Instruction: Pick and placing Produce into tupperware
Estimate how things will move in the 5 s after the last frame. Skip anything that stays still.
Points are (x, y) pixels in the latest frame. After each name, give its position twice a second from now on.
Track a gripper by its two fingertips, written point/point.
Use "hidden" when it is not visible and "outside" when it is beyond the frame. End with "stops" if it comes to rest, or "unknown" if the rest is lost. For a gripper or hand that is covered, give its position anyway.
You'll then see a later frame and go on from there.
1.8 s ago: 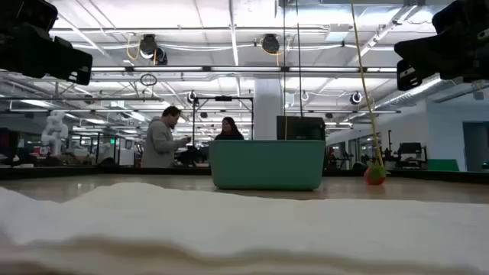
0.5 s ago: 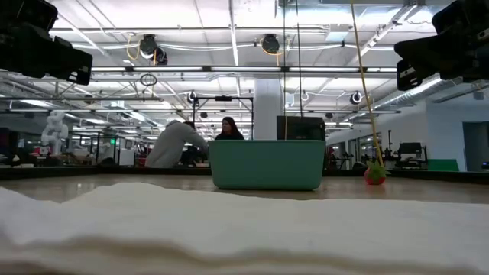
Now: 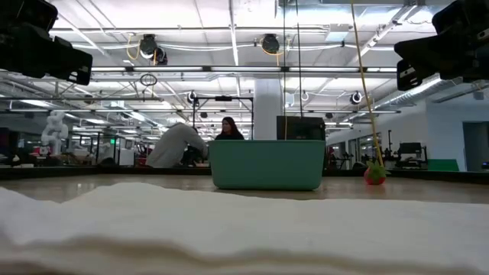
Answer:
robot's left gripper: (87, 56)/(84, 55) (87, 56)/(84, 55) (87, 56)/(84, 55) (87, 56)/(84, 55) (87, 56)/(84, 55) (89, 44)/(87, 42) (95, 27)/(92, 25) (96, 29)/(94, 26) (99, 8)/(96, 6) outside outside

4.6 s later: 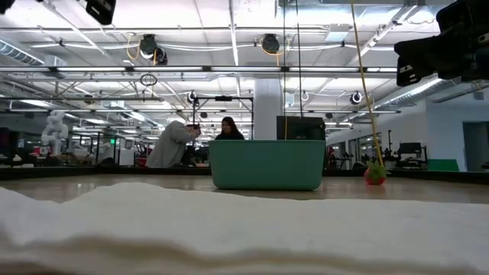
robot's left gripper: outside outside outside outside outside outside outside outside outside outside (2, 91)/outside

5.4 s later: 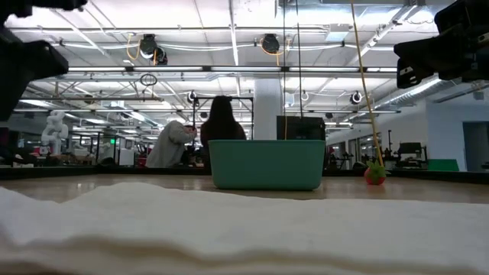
yellow lemon: hidden hidden hidden hidden hidden hidden hidden (15, 44) (55, 23) (94, 1) (110, 13)
robot's left gripper: outside outside outside outside outside outside outside (44, 57)/outside (74, 21)/outside (116, 11)/outside (128, 29)/(115, 9)

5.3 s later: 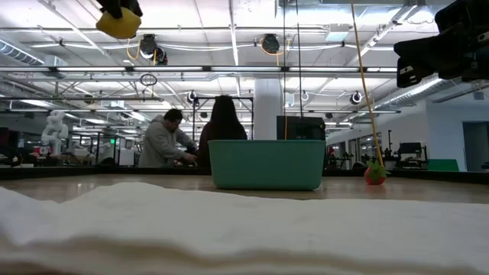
yellow lemon: (119, 23) (150, 35) (182, 57) (216, 59) (243, 60) (255, 67) (260, 73) (258, 79) (257, 107) (255, 128) (254, 134)
robot's left gripper: (133, 36)/(121, 19) (161, 48)/(156, 31) (193, 68)/(189, 53) (229, 65)/(226, 50) (253, 70)/(250, 55) (273, 73)/(271, 59) (268, 84)/(261, 70) (266, 80)/(255, 63) (265, 119)/(253, 104) (265, 135)/(249, 126) (270, 132)/(258, 120)

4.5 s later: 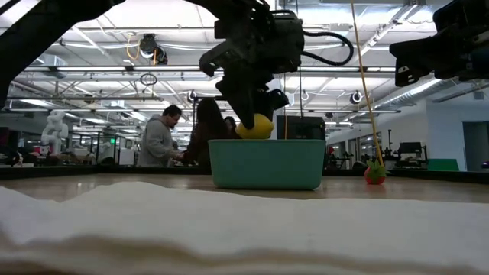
yellow lemon: (255, 128) (254, 134) (252, 140) (251, 144) hidden hidden hidden hidden hidden hidden hidden
robot's left gripper: (265, 135)/(249, 126) (270, 132)/(258, 120) (264, 148)/(249, 140) (260, 158)/(246, 151) (258, 163)/(242, 156) (260, 160)/(245, 151) (262, 162)/(247, 155) (265, 163)/(250, 157) (256, 174)/(241, 169) (260, 175)/(245, 171) (254, 177)/(236, 170)

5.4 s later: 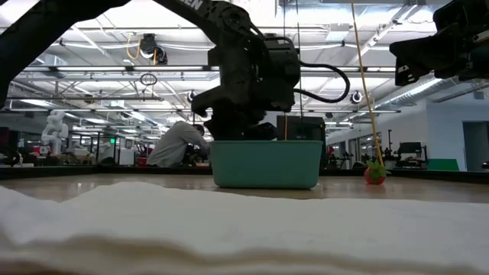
robot's left gripper: (257, 176)/(238, 170) (259, 165)/(241, 158) (253, 167)/(234, 161) (260, 143)/(243, 137) (254, 143)/(249, 142) (251, 143)/(250, 143) (243, 80)/(243, 80) (215, 0)/(215, 0) outside outside outside

